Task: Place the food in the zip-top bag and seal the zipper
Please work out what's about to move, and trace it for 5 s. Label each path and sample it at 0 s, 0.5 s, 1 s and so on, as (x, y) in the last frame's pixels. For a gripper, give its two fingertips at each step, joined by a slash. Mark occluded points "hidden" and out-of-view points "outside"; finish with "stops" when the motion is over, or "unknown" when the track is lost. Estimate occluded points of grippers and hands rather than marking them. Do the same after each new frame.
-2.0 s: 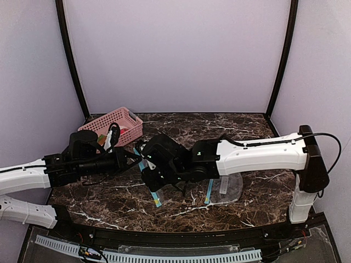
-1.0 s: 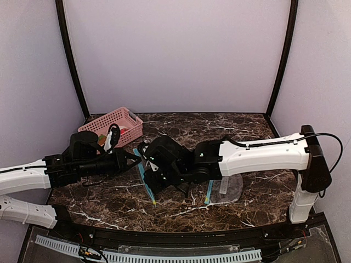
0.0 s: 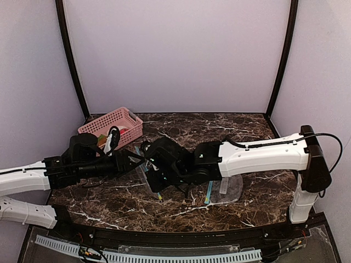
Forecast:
clear zip-top bag with blue zipper: (150, 174) (150, 174) (150, 174) (150, 174) (151, 174) (158, 175) (156, 175) (152, 175) (152, 174) (153, 174) (155, 173)
left gripper: (145, 159)/(145, 161) (147, 167)/(147, 168) (149, 175)/(149, 176) (150, 172)/(150, 173) (152, 169)/(152, 171) (152, 171)/(152, 173) (148, 174)/(148, 176) (141, 177)/(141, 178) (144, 176)/(144, 177) (150, 174)/(150, 176) (152, 174)/(152, 175)
right gripper: (151, 182)/(154, 183) (153, 181)/(155, 182) (154, 180)/(156, 181) (155, 180)/(157, 181) (155, 180)/(157, 181) (155, 180)/(157, 181) (158, 179)/(160, 180) (162, 176)/(164, 178) (162, 177)/(164, 179) (161, 179)/(163, 180) (164, 180)/(166, 181)

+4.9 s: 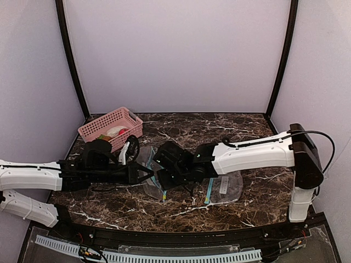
clear zip-top bag with blue zipper: (154, 174) (158, 173) (160, 175) (160, 178) (159, 178) (159, 177) (163, 177) (168, 176) (174, 176) (180, 177) (183, 178)
left gripper: (154, 173)/(154, 174) (150, 176)/(150, 177) (148, 178)/(148, 179) (148, 178)/(148, 180) (148, 178)/(148, 179) (148, 176)/(148, 178) (149, 177)/(149, 179) (149, 178)/(149, 180) (157, 179)/(157, 180) (149, 158)/(149, 160) (126, 133)/(127, 138)
right gripper: (160, 180)/(162, 181) (167, 179)/(169, 181) (165, 179)/(167, 180) (155, 182)/(157, 183) (152, 180)/(154, 181) (154, 180)/(156, 181) (159, 179)/(162, 180) (165, 177)/(167, 178) (171, 175)/(173, 176) (179, 176)/(181, 177) (183, 177)/(185, 178)

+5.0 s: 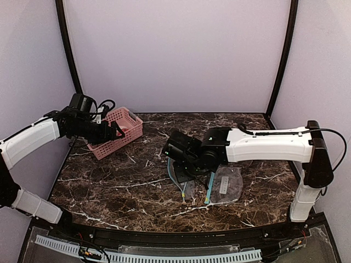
clear zip-top bag with blue zipper: (183, 178) (184, 177) (185, 176) (184, 176) (184, 176) (183, 175) (182, 173) (178, 163) (175, 166) (173, 169) (173, 173)
brown potato: hidden (104, 141) (104, 141) hidden (105, 140) hidden (103, 137) (106, 137) (136, 155) (152, 167) (155, 174)
left gripper: (123, 131)/(124, 136) (108, 131)/(111, 136) (110, 134)/(110, 140) (114, 135)/(105, 144) (115, 135)/(106, 142) (114, 135)/(106, 141) (110, 132)/(105, 137) (113, 131)/(112, 135) (143, 148)/(143, 153) (159, 159)/(160, 164) (162, 166)/(163, 171)
right gripper: (183, 177)/(185, 178) (184, 176)/(186, 177) (184, 175)/(186, 176) (182, 175)/(184, 176) (180, 175)/(183, 176) (180, 174)/(182, 175) (180, 173)/(182, 174) (180, 168)/(182, 169) (177, 171)/(179, 172) (174, 174)/(176, 175) (170, 176)/(172, 177)

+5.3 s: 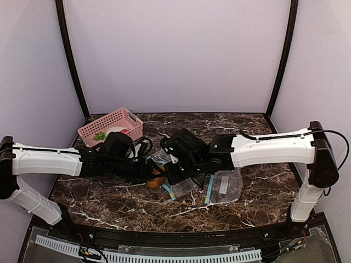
clear zip-top bag with blue zipper: (173, 174) (174, 180) (177, 186) (177, 189) (177, 193) (177, 197) (184, 207) (190, 216) (188, 216) (187, 210) (186, 201)
brown potato: (156, 178) (156, 177) (155, 177) (156, 179) (156, 184) (157, 187) (158, 192) (158, 194) (149, 183) (122, 155) (102, 141)
left gripper: (163, 170)/(165, 175) (163, 170)/(164, 175) (162, 170)/(163, 174) (162, 172)/(164, 177) (163, 176)/(164, 181) (164, 179)/(164, 184) (164, 184)/(165, 189) (163, 188)/(164, 193) (153, 176)/(155, 181) (127, 149)/(127, 153) (108, 135)/(107, 139)
right gripper: (168, 177)/(170, 178) (166, 181)/(168, 182) (166, 183)/(168, 185) (164, 186)/(166, 187) (164, 188)/(165, 190) (163, 191)/(164, 192) (170, 190)/(176, 193) (184, 194)/(193, 198) (203, 207)/(208, 209) (201, 201)/(203, 203) (198, 191)/(200, 192)

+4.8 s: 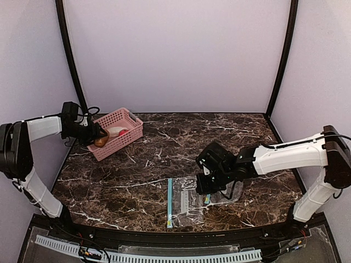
clear zip-top bag with blue zipper: (185, 202) (188, 199) (190, 204) (190, 205) (190, 205) (192, 205) (192, 202) (182, 200) (169, 200) stops
brown potato: (101, 138) (103, 146) (111, 161) (109, 164) (109, 165) (109, 165) (109, 165) (109, 165) hidden hidden hidden
pink plastic basket: (111, 133) (110, 140) (112, 150) stops
white radish with green leaves: (112, 133) (111, 138) (113, 149) (112, 150) (112, 150) (112, 150) (112, 150) (112, 150) (112, 150) hidden hidden
red tomato: (124, 134) (122, 140) (128, 148) (128, 149) (128, 149) (128, 149) (128, 149) (128, 149) hidden (128, 149) (128, 149)
left gripper: (108, 132)/(106, 136) (108, 140)/(108, 145) (112, 143)/(116, 150) (108, 139)/(112, 145) (107, 146)/(111, 152) (108, 150)/(112, 156) (113, 155)/(116, 160) (132, 160)/(134, 165) (154, 168)/(156, 173) (160, 177)/(162, 182) (160, 181)/(160, 183)
right gripper: (198, 192)/(200, 193) (199, 189)/(201, 190) (196, 191)/(204, 195) (180, 191)/(188, 197) (171, 199)/(181, 200) (173, 202)/(179, 203) (175, 201)/(178, 202) (172, 194)/(174, 195) (166, 189)/(167, 191) stops

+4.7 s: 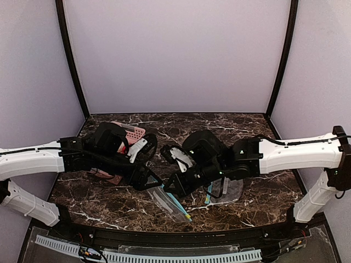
clear zip-top bag with blue zipper: (168, 198) (171, 196) (169, 191) (167, 186) (166, 181) (166, 179) (167, 177) (169, 176) (170, 177) (171, 175) (168, 175)
left gripper: (161, 180)/(162, 184) (159, 181)/(159, 183) (155, 178)/(155, 179) (152, 173)/(152, 175) (150, 169)/(150, 171) (149, 169)/(149, 171) (149, 171)/(149, 172) (149, 173)/(149, 175) (148, 178)/(148, 180) (148, 175)/(149, 180) (154, 172)/(155, 176)
right gripper: (164, 188)/(166, 190) (164, 188)/(166, 189) (165, 188)/(167, 190) (166, 189)/(168, 190) (165, 189)/(167, 190) (168, 187)/(170, 188) (175, 188)/(177, 189) (177, 188)/(179, 189) (178, 188)/(180, 189) (180, 191)/(182, 192) (177, 190)/(179, 191)

